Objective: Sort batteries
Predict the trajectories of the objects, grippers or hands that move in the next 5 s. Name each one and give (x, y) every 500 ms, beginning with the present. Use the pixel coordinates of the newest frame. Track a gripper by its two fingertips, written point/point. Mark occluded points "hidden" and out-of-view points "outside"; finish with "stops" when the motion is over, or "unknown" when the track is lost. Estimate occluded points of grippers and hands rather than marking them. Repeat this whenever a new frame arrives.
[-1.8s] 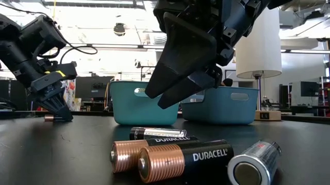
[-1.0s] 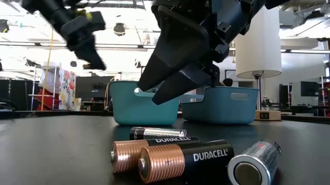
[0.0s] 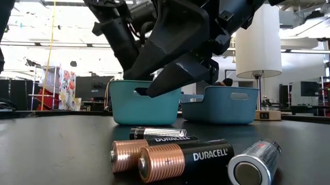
silver and black Energizer battery: (158, 135) (158, 135) (158, 135) (158, 135) (158, 135) (158, 135) (159, 134) (167, 113) (192, 54) (204, 55) hidden
left gripper: (142, 96)/(148, 95) (130, 76)/(135, 74) (104, 69)/(102, 65) (86, 67)/(81, 61) (83, 70)/(77, 64) stops
right gripper: (132, 77)/(150, 95) (134, 77)/(149, 95) (134, 79)/(149, 98) (137, 80)/(152, 96) (149, 65)/(163, 80) (153, 77)/(165, 86) (143, 141)/(154, 133) (156, 117)/(161, 114) (186, 55)/(190, 55) (204, 77)/(207, 76) (210, 107)/(214, 106)

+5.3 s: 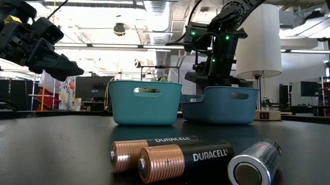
silver and black Energizer battery: (255, 163) (255, 163) (255, 163) (255, 163) (255, 163) (255, 163) (255, 163) (253, 161) (255, 163) (245, 136) (216, 67)
copper and black Duracell battery: (155, 153) (155, 153) (155, 153) (155, 153) (155, 153) (155, 153) (155, 153) (155, 153) (155, 153) (152, 151) (146, 147)
copper and black Duracell battery: (186, 160) (186, 160) (186, 160) (186, 160) (186, 160) (186, 160) (186, 160) (186, 160) (186, 160) (179, 159) (162, 155)
right gripper: (210, 107)/(216, 106) (213, 69)/(219, 68) (225, 48)/(226, 46) (268, 90)/(251, 91) (267, 96)/(237, 95) (306, 140)/(252, 127) (296, 152)/(237, 136) (319, 184)/(249, 157) (304, 184)/(255, 161) (277, 153)/(248, 136) (231, 72)/(219, 67)

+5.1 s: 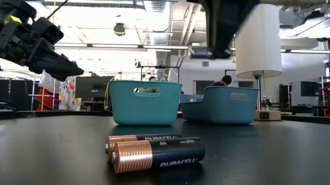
silver and black Energizer battery: (210, 53) (186, 38) (201, 68) hidden hidden hidden hidden hidden hidden hidden hidden
copper and black Duracell battery: (145, 146) (137, 142) (130, 138) (125, 135) (121, 132) (117, 130) (115, 129) (112, 128) (100, 127) (95, 126) (92, 126)
right gripper: (222, 55)/(213, 53) (190, 41)/(190, 40) (201, 72)/(204, 71) (210, 100)/(215, 99) (205, 88)/(212, 90) (191, 67)/(196, 67) (160, 80)/(164, 77) (131, 110)/(137, 106) (119, 127)/(125, 123) (103, 102)/(111, 103) (85, 67)/(95, 75)

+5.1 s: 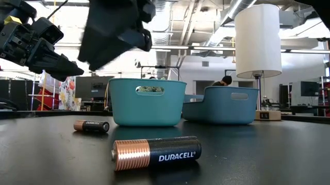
copper and black Duracell battery: (91, 126) (91, 126) (91, 126) (95, 126) (103, 125) (109, 123) (110, 124) (110, 124) (108, 124) (112, 122) (118, 83)
right gripper: (81, 60)/(92, 69) (58, 38)/(68, 46) (56, 64)/(65, 64) (63, 99)/(81, 97) (73, 128)/(99, 125) (78, 134)/(103, 128) (89, 132)/(106, 127) (100, 131)/(109, 127) (103, 130)/(109, 126) (108, 125)/(113, 123) (114, 85)/(118, 84)

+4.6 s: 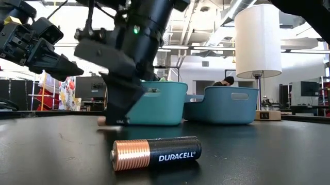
copper and black Duracell battery: (113, 121) (119, 73) (144, 79) hidden hidden hidden hidden hidden hidden hidden hidden
right gripper: (110, 124)/(114, 122) (114, 75)/(119, 74) (143, 84)/(146, 83) (145, 98)/(151, 97) (149, 97)/(155, 95) (162, 75)/(167, 72) (179, 58)/(184, 55) (228, 71)/(232, 68) (241, 53)/(244, 61) (208, 44)/(211, 57) (180, 42)/(185, 66)

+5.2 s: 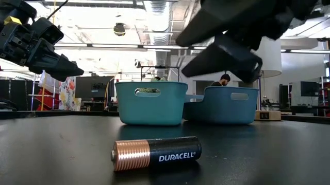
copper and black Duracell battery: (157, 153) (157, 153) (157, 153) (157, 153) (157, 153) (147, 157) (144, 162) (154, 151) (171, 142) (171, 72) hidden
right gripper: (178, 42)/(184, 72) (162, 77)/(172, 91) (156, 74)/(164, 87) (152, 53)/(155, 68) (171, 49)/(165, 68) (106, 121)/(135, 121) (84, 162)/(125, 144) (108, 157)/(128, 144) (138, 151)/(146, 140) (148, 79)/(155, 79) (148, 96)/(154, 95)

